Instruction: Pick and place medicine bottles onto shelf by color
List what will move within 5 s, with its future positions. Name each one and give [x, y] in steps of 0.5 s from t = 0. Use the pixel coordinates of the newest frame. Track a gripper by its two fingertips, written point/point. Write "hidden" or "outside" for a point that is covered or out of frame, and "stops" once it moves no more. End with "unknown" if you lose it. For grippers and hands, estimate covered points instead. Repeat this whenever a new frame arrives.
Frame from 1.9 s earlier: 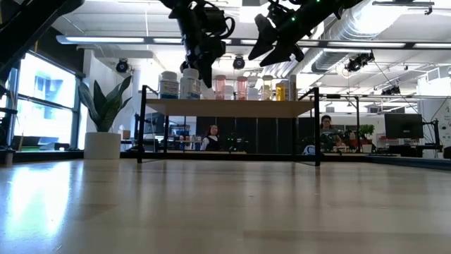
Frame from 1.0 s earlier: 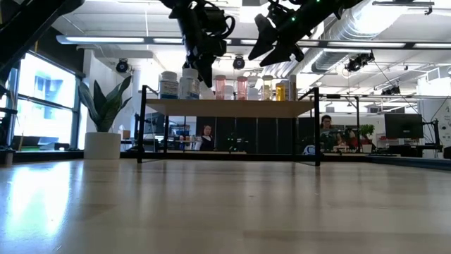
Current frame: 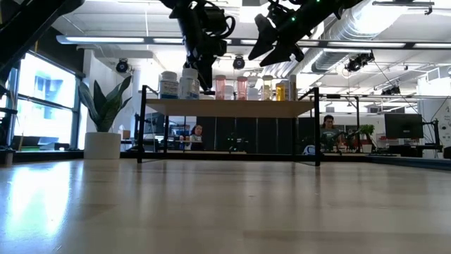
small white bottle: [206, 98] [206, 98] [205, 98] [204, 94] [203, 80] [203, 65] [206, 46] [221, 8] hidden hidden hidden
robot's left gripper: [206, 89]/[209, 87] [206, 95]/[210, 94] [205, 96]/[209, 95] [205, 102]/[209, 102] [206, 102]/[209, 101] [210, 79]/[213, 79] [210, 55]/[214, 53] [226, 7]/[230, 0] outside outside outside
robot's right gripper: [249, 59]/[260, 66] [249, 59]/[260, 66] [249, 59]/[259, 66] [249, 59]/[259, 65] [249, 59]/[259, 65] [249, 58]/[259, 65] [243, 48]/[252, 55] [237, 19]/[246, 23] outside outside outside

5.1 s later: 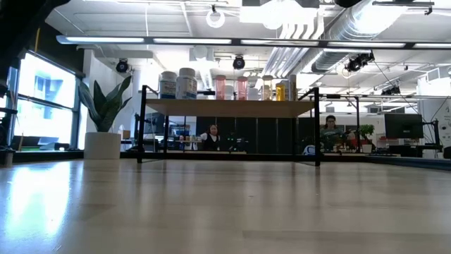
robot's left gripper: outside outside outside outside outside outside outside outside outside outside [240, 5]/outside

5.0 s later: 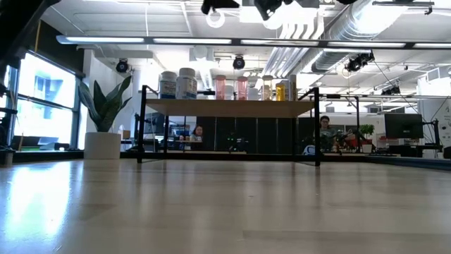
small white bottle: hidden hidden [241, 29] [240, 44] [240, 59] [249, 69] [256, 85] [256, 88] stops
robot's left gripper: [240, 5]/outside outside outside [197, 17]/[201, 10] [196, 37]/[201, 31] [194, 41]/[199, 36] [176, 45]/[181, 45] stops
robot's right gripper: outside [246, 18]/[251, 14] [242, 28]/[245, 27] [232, 39]/[234, 38] [241, 55]/[241, 56] [252, 63]/[251, 65] [258, 78]/[257, 80] [260, 81]/[259, 84] [260, 85]/[258, 87] [259, 85]/[257, 88] [256, 85]/[255, 87]

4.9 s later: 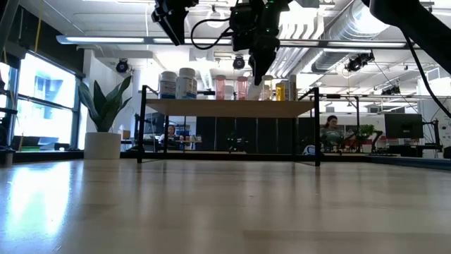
robot's left gripper: [177, 44]/[182, 44] [177, 45]/[182, 44] [177, 45]/[182, 44] [177, 39]/[182, 36] [183, 27]/[188, 21] [164, 28]/[167, 16] [126, 40]/[118, 19] [105, 49]/[86, 26] [102, 61]/[81, 43] [105, 63]/[87, 47] [105, 63]/[87, 46]
robot's right gripper: [256, 85]/[255, 87] [257, 85]/[256, 87] [256, 85]/[255, 87] [253, 78]/[252, 80] [252, 74]/[252, 77] [248, 57]/[249, 64] [236, 12]/[239, 21] outside outside outside [346, 38]/[342, 52]

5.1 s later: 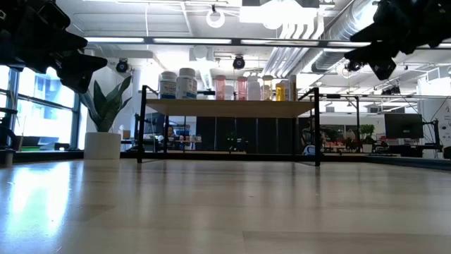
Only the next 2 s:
robot's right gripper: [349, 40]/[344, 55] [362, 56]/[354, 70] [360, 63]/[354, 77] stops

